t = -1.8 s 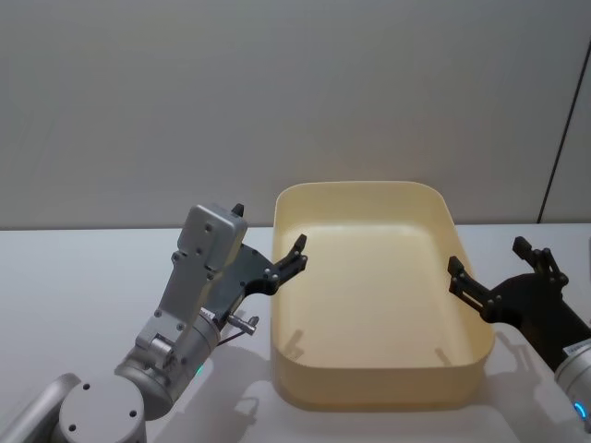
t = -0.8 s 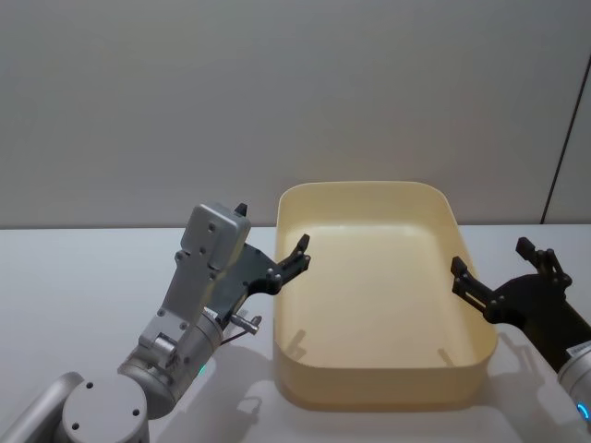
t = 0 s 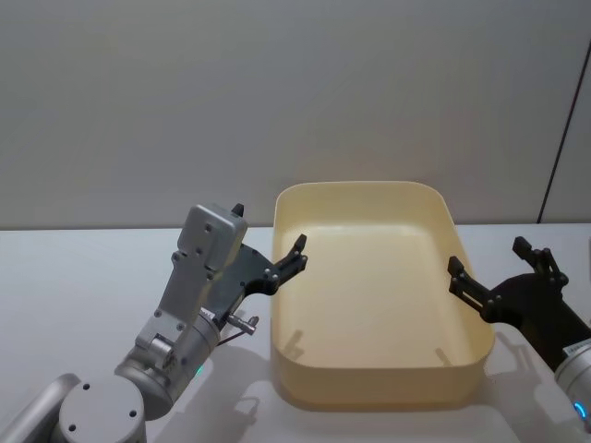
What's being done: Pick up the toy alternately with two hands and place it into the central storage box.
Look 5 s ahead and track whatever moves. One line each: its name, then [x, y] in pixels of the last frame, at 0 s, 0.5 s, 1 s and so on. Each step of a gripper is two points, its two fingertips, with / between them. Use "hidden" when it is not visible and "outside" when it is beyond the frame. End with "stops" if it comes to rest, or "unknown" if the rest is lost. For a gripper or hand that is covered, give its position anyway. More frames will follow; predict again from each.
yellow toy lioness: hidden [552, 324] [552, 324] [552, 324] [552, 324] [552, 318] [549, 291] [547, 264] [521, 260] [461, 292] [400, 323]
robot's right gripper: [453, 259]/[515, 239] [472, 259]/[535, 240] [520, 277]/[587, 261] [529, 303]/outside [524, 316]/[586, 306] [523, 320]/[569, 312] [533, 318]/[555, 314] [537, 285]/[560, 281] [509, 217]/[532, 212] [421, 205]/[453, 193] [408, 206]/[463, 185]

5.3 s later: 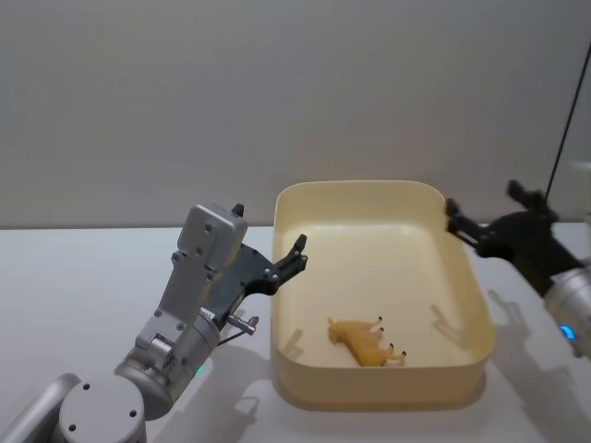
orange striped toy tiger: hidden hidden hidden hidden hidden hidden hidden [586, 288] [555, 242] [481, 230] [393, 290]
robot's right gripper: [455, 201]/[515, 182] [566, 212]/outside outside outside outside [581, 310]/outside [586, 309]/outside [579, 289]/outside [545, 239]/[565, 235] [462, 214]/[480, 209] [396, 213]/[428, 201]

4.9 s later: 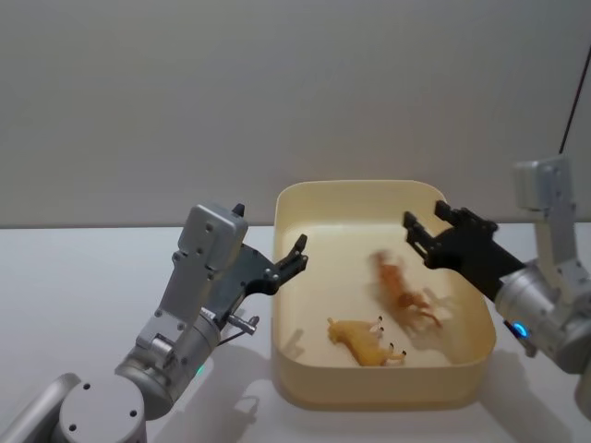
orange striped toy tiger: [400, 290] [366, 290] [353, 290] stops
black toy panther: hidden hidden hidden hidden [198, 316] [198, 316] [198, 316] [198, 316] [187, 310] [195, 293] [208, 234]
robot's left gripper: [237, 210]/[296, 239] [237, 210]/[296, 239] [237, 211]/[296, 239] [209, 241]/[269, 267] [156, 288]/[217, 308] [156, 307]/[214, 326] [157, 306]/[212, 322] [157, 301]/[209, 313] [168, 303]/[200, 309] [185, 289]/[202, 293] [198, 230]/[216, 235]
robot's right gripper: [405, 213]/[432, 203] [401, 213]/[452, 195] [469, 207]/[526, 193] [493, 205]/[552, 192] [500, 205]/[560, 192] stops

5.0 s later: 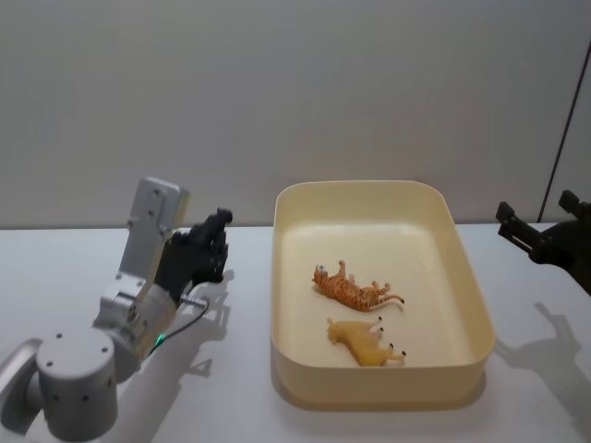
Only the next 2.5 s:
orange striped toy tiger: [353, 290] [353, 290] [353, 289] [354, 285] [355, 280] [356, 277]
black toy panther: [208, 234] [251, 209] [297, 218] [309, 253] [320, 289] [330, 317]
robot's left gripper: [198, 230]/[216, 235] [241, 205]/[259, 212] [293, 208]/[309, 216] [310, 195]/[345, 215] [311, 190]/[358, 218] [313, 189]/[360, 217]

